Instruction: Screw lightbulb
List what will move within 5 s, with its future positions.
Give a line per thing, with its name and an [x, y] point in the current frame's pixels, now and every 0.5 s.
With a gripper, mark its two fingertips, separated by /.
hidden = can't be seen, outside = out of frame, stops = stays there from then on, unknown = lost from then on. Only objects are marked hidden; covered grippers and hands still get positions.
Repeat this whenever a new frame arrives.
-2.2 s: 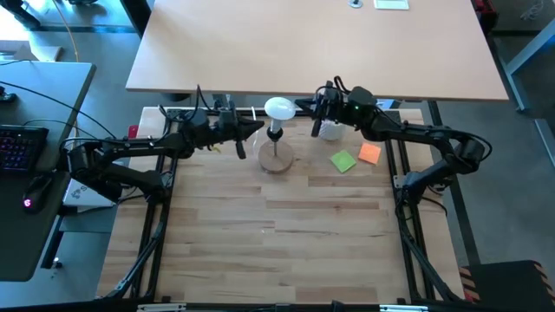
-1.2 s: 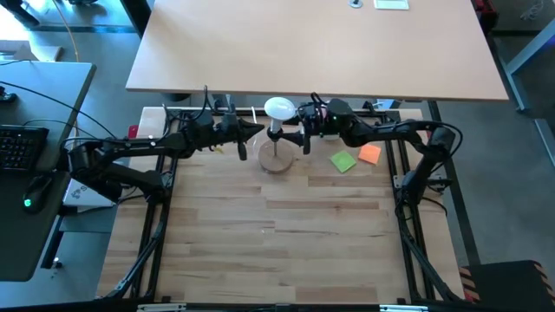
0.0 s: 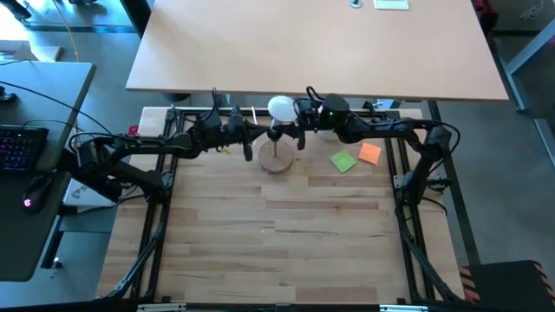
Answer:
white light bulb: [282, 112] [305, 105] [323, 144] [313, 179] [301, 186] [289, 193] [277, 200] [277, 199] [277, 200] [280, 196] [285, 193]
robot's left gripper: [268, 128]/[268, 128] [268, 134]/[268, 134] [268, 138]/[268, 138] [270, 150]/[270, 150] [270, 166]/[270, 166] [264, 196]/[264, 196] [259, 197]/[259, 197] [259, 198]/[259, 198] [258, 198]/[258, 198] [258, 199]/[258, 199] [245, 193]/[245, 193]
robot's right gripper: [272, 127]/[272, 121] [290, 117]/[290, 109] [320, 154]/[321, 146] [316, 194]/[318, 187] [299, 202]/[301, 196] [283, 209]/[286, 203] [283, 213]/[287, 205] [283, 211]/[287, 202] [283, 212]/[286, 202] [286, 206]/[291, 193] [300, 201]/[305, 186]

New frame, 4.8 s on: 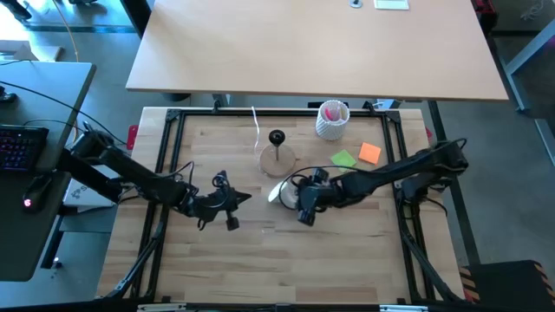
white light bulb: [283, 193] [289, 191] [297, 188] [305, 187] [309, 187] [313, 187] stops
robot's left gripper: [252, 196]/[252, 196] [234, 186]/[234, 186] [223, 179]/[223, 179] [225, 172]/[225, 172] [214, 167]/[214, 167] [215, 169]/[215, 169] stops
robot's right gripper: [294, 203]/[299, 189] [318, 197]/[323, 183] [343, 193]/[342, 179] [358, 182]/[355, 168] [351, 186]/[348, 172] [346, 190]/[343, 177] [350, 188]/[348, 175] stops

